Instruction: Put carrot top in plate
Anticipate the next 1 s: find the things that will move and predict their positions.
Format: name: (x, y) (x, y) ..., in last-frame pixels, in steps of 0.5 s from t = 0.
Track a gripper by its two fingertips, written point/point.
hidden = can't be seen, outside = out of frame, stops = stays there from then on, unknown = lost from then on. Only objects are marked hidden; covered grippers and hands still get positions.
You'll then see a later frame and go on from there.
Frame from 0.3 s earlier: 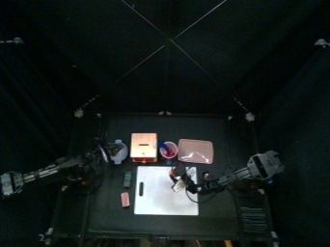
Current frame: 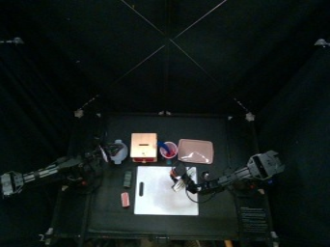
carrot top: (172, 174) (185, 159) (193, 148)
right gripper: (170, 175)/(174, 171) (182, 160)/(186, 157) (190, 151)/(192, 146)

